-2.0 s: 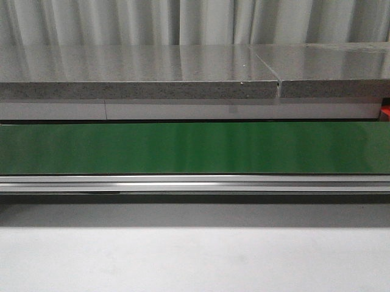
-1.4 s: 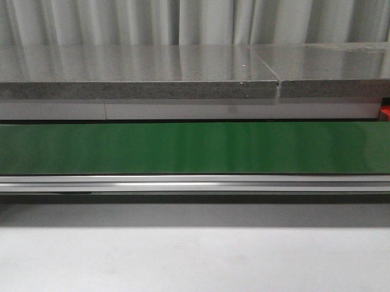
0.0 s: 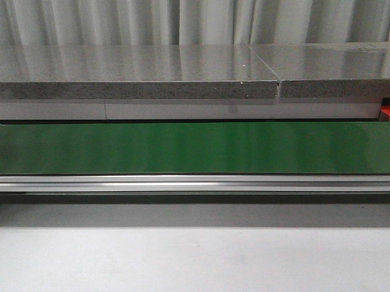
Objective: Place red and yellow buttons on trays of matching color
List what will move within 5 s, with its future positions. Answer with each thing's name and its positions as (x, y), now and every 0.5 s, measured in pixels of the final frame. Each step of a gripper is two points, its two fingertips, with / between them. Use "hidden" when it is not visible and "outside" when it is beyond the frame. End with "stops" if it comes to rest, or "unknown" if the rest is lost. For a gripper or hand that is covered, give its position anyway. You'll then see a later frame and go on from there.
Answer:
red mushroom push button: hidden hidden hidden (6, 125) (21, 124) (37, 123) (58, 123) (80, 123) (103, 123) (124, 123) (146, 123)

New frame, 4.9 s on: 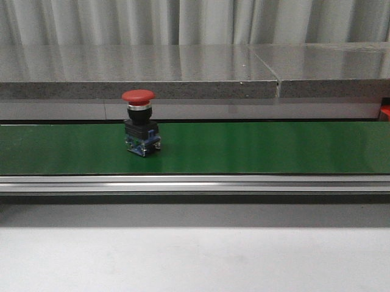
red mushroom push button: (141, 123) (163, 123) (183, 123) (204, 122) (225, 122) (246, 122) (267, 122) (288, 122) (310, 122) (332, 122) hidden
yellow mushroom push button: hidden hidden hidden hidden (5, 130) (14, 123) (33, 123) (53, 123) (73, 123) (94, 122) (116, 122)
robot's right gripper: outside outside outside outside outside outside outside outside outside (369, 109)/outside (352, 123)/(377, 122)

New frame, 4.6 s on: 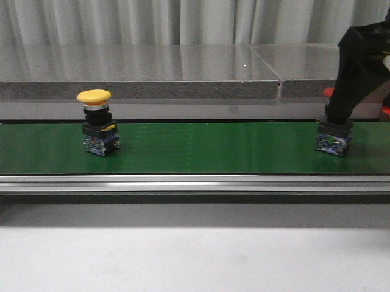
yellow mushroom push button: (99, 122) (120, 122) (141, 122) (163, 122) (184, 122) (205, 122) (225, 122) (246, 122) (269, 122) (290, 122) (311, 122)
robot's right gripper: (357, 111)/outside (355, 122)/(379, 120) outside outside outside outside outside outside outside (321, 110)/(356, 101) (312, 119)/(330, 114)

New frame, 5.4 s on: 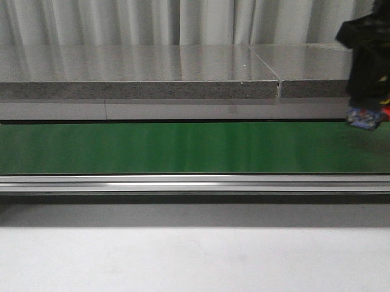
robot's right gripper: (367, 96)/outside outside outside outside outside outside outside outside outside stops

